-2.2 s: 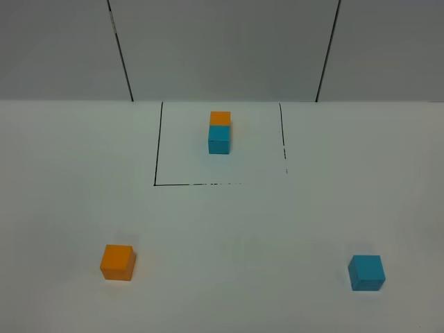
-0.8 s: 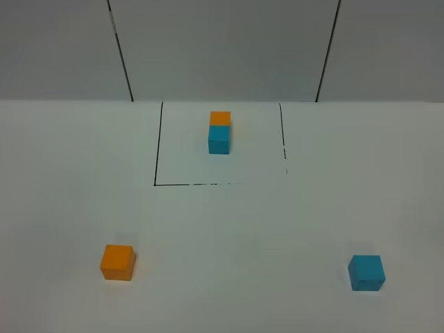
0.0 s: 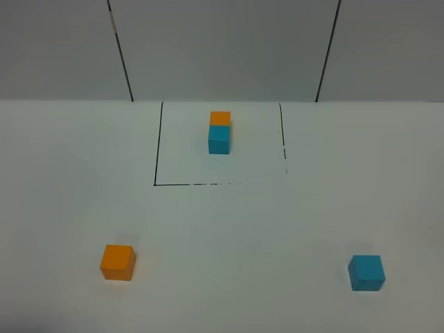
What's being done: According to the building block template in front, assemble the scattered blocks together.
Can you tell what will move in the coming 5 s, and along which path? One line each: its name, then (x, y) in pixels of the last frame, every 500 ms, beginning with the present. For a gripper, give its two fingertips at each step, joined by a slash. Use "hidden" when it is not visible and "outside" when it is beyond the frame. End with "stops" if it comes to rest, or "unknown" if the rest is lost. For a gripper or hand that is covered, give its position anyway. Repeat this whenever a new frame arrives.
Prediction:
orange cube: (118, 262) (118, 262) (118, 262) (118, 262) (118, 262) (118, 262) (118, 262) (118, 262) (120, 265) (117, 225) (149, 214)
left gripper: outside outside outside (72, 234)/(131, 238) (82, 244)/(142, 248) (85, 256)/(148, 259) (86, 269)/(148, 273) (94, 273)/(151, 277) (103, 275)/(140, 278) (104, 225)/(129, 238) (147, 209)/(150, 231)

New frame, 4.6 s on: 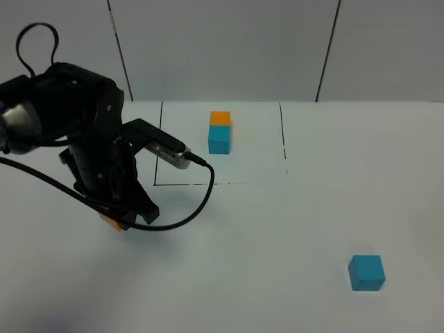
orange cube: (116, 214) (158, 214) (182, 239) stops
left gripper: (103, 212)/(127, 228) (157, 208)/(156, 232) (182, 234)/(181, 257) (182, 236)/(181, 258) (182, 229)/(178, 267) (178, 209)/(173, 254) outside outside outside outside outside

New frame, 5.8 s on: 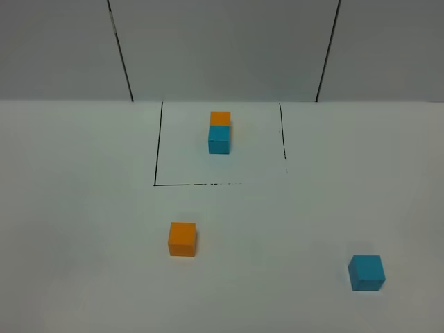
right gripper: outside outside outside outside (354, 264)/(426, 255) (347, 274)/(417, 262) (339, 282)/(406, 270) (335, 287)/(400, 275) (334, 287)/(398, 276) (338, 289)/(397, 278) (351, 288)/(387, 282)

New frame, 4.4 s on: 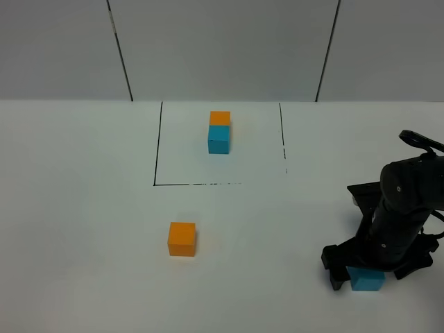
blue cube: (366, 273) (366, 273) (359, 245) (291, 204) (275, 228) (251, 248) (232, 245) (220, 244) (215, 241) (209, 240) (209, 243)
right gripper: (336, 289)/(398, 277) (350, 291)/(388, 284) (345, 264)/(373, 252) (292, 224)/(303, 206) (277, 244)/(282, 222) (254, 264)/(253, 242) (235, 261)/(234, 239) (221, 260)/(221, 238) (215, 258)/(216, 237) (210, 257)/(211, 235) (203, 256)/(207, 229)

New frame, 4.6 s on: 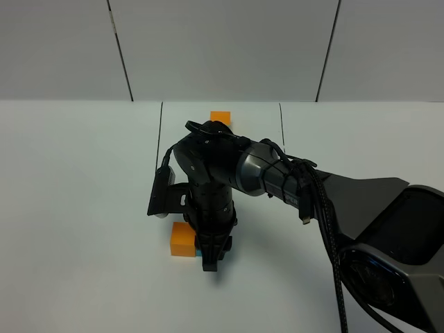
orange cube: (184, 239) (183, 243) (183, 246) stops
right gripper: (210, 257)/(211, 235) (202, 256)/(206, 228) (195, 256)/(201, 221) (188, 242)/(203, 202) (220, 166)/(269, 130) (324, 135)/(384, 107) (400, 162)/(443, 148) (396, 145)/(443, 134) (367, 154)/(410, 138) (302, 202)/(324, 172) (237, 250)/(238, 206)

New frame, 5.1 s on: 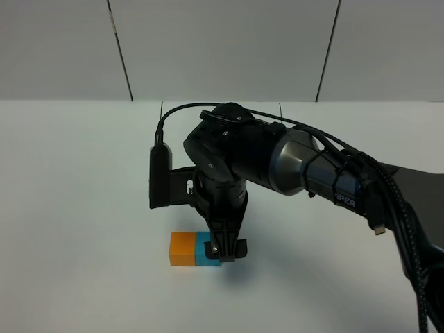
orange cube: (182, 248) (182, 248) (182, 248) (182, 248) (182, 249) (178, 239) (171, 224) hidden hidden hidden hidden
blue cube: (208, 248) (208, 248) (208, 248) (208, 248) (208, 249) (203, 244) (191, 226) (187, 214) (194, 218) (201, 222) (205, 225)
right gripper: (225, 259)/(223, 213) (212, 274)/(212, 225) (200, 285)/(202, 234) (197, 285)/(198, 233) (196, 279)/(198, 235) (188, 259)/(193, 237) (172, 235)/(189, 217) (168, 218)/(194, 206) (176, 220)/(204, 211) (185, 223)/(214, 217) (190, 224)/(220, 221)

